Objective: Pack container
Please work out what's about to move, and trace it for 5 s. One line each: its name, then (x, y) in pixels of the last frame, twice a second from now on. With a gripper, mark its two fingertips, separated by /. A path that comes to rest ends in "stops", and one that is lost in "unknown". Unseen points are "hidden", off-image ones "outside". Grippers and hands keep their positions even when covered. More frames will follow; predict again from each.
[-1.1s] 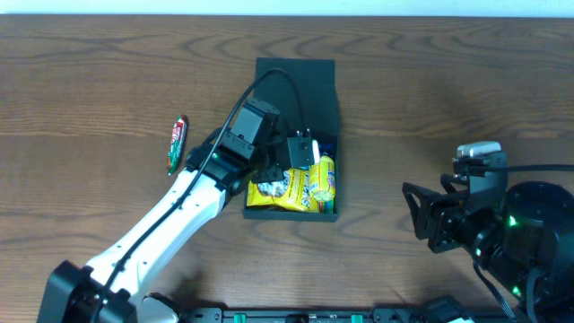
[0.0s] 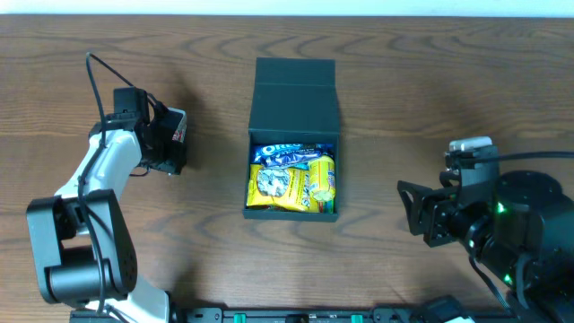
green and red candy bar: (177, 144) (177, 144) (180, 138) (240, 145) hidden (281, 188) (281, 188) (281, 188) (281, 188) hidden hidden
dark green box with hinged lid: (292, 141) (292, 141) (292, 141) (292, 141) (292, 141) (292, 141) (292, 141) (293, 141) (293, 142) (293, 162) (292, 180)
left gripper: (169, 136)/(183, 154) (171, 140)/(181, 148) (175, 136)/(183, 142) (242, 149)/(248, 156) (281, 180)/(280, 193) (281, 165)/(276, 186) (249, 126)/(253, 137) (235, 116)/(236, 121) (251, 105)/(251, 110) (244, 109)/(244, 114) (236, 121)/(238, 126)
right gripper: (398, 187)/(400, 181) (395, 184)/(397, 178) (398, 181)/(399, 175) (415, 186)/(417, 181) (420, 195)/(421, 190) (414, 193)/(415, 187) (377, 169)/(378, 157) (347, 143)/(348, 138) (344, 130)/(344, 124) (351, 127)/(351, 122) (359, 135)/(360, 129)

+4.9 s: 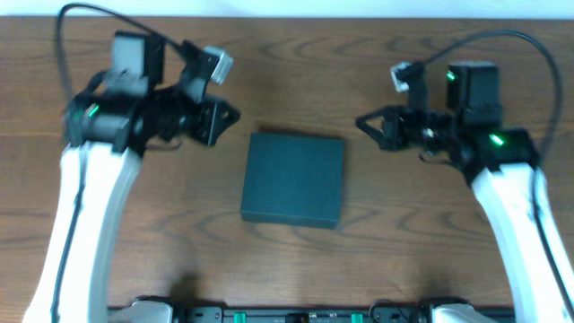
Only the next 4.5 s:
left gripper: (239, 112)/(239, 117) (221, 176)/(237, 188) (203, 241)/(236, 259) (184, 234)/(228, 260) (193, 210)/(234, 236) (201, 207)/(239, 234) stops
right gripper: (357, 124)/(357, 120) (373, 204)/(381, 187) (388, 284)/(405, 254) (395, 316)/(414, 281) (395, 316)/(414, 281) (395, 316)/(414, 281) (395, 315)/(417, 279) (382, 259)/(435, 227) (364, 253)/(405, 224) (363, 251)/(404, 223)

